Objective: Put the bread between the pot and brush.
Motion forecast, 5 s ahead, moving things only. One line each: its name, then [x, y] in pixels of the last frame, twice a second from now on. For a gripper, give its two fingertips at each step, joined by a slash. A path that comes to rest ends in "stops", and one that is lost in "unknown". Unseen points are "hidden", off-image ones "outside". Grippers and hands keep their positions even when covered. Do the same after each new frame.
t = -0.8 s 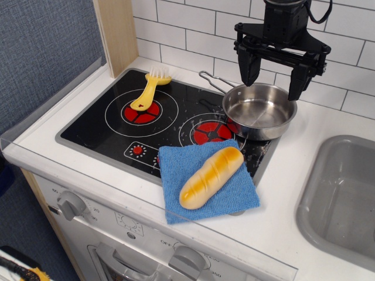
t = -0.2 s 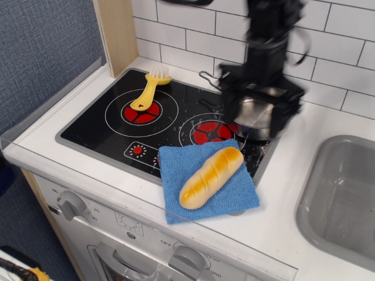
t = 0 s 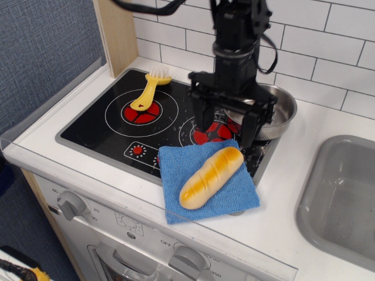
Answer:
toy bread loaf: [211, 177] [211, 177] [209, 179] [211, 176] [213, 173] [214, 172] [214, 172] [214, 172] [216, 149] [204, 114] [188, 101]
black robot gripper: [203, 131]/[246, 148] [190, 163]/[231, 183] [195, 174]/[223, 188] [196, 164]/[220, 176] [187, 126]/[200, 131] [188, 133]/[213, 142] [193, 159]/[235, 175] [198, 164]/[234, 179] [205, 141]/[236, 154] [194, 107]/[224, 118] [178, 96]/[206, 104]

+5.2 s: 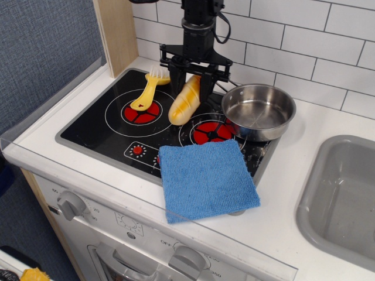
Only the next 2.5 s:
black robot gripper: [176, 95]/[204, 103] [177, 85]/[208, 92] [178, 75]/[214, 83] stops

